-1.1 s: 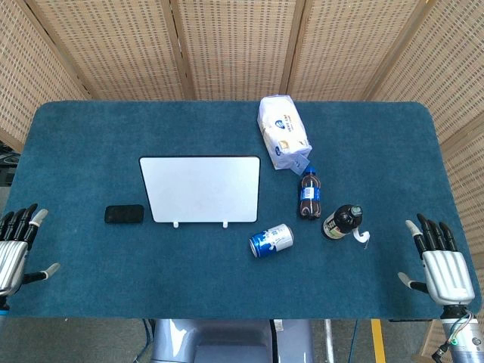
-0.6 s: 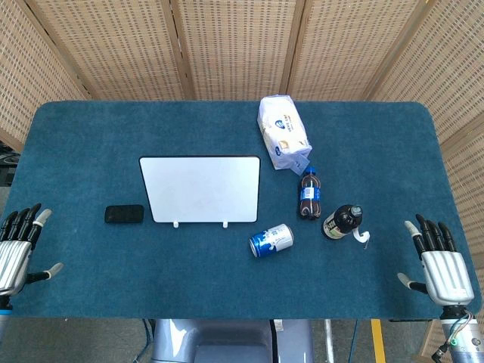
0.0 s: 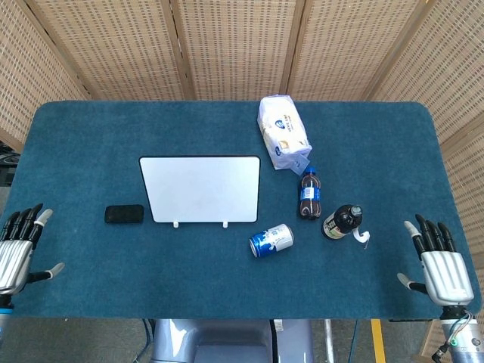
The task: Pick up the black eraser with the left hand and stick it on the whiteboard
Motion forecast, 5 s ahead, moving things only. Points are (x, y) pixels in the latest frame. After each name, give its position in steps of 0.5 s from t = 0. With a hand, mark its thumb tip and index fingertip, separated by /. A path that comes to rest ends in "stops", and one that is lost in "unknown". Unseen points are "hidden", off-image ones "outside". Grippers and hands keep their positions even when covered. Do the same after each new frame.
black eraser: (124, 214) (124, 214) (124, 214) (127, 213) (134, 211) (134, 211) (134, 211) (127, 210) (125, 206) (129, 201) (156, 185)
left robot hand: (63, 265)/(51, 211) (75, 250)/(69, 198) (88, 228)/(88, 191) (114, 223)/(116, 190) (126, 228)/(130, 197) (126, 228)/(128, 198) (131, 223)/(133, 200) (122, 223)/(124, 199) (116, 219)/(122, 193) (116, 213)/(127, 187) (141, 197)/(155, 175)
right robot hand: (398, 275)/(405, 222) (398, 274)/(405, 222) (400, 272)/(408, 220) (401, 271)/(411, 219) (402, 271)/(412, 219) (399, 271)/(409, 219) (400, 270)/(411, 218) (400, 270)/(412, 218) (401, 270)/(413, 218) (402, 269)/(414, 217) (403, 268)/(417, 216)

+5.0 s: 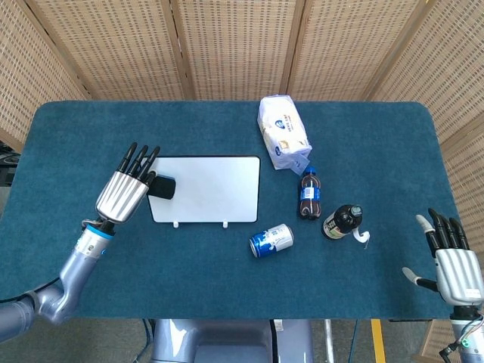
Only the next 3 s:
black eraser: (156, 185) (172, 185) (173, 184) (176, 191) stops
left robot hand: (141, 197)/(155, 175) (158, 196)/(172, 175) (159, 194)/(174, 174) (161, 196)/(176, 176) (160, 197)/(177, 175) (150, 199)/(161, 164) (109, 229)/(109, 183)

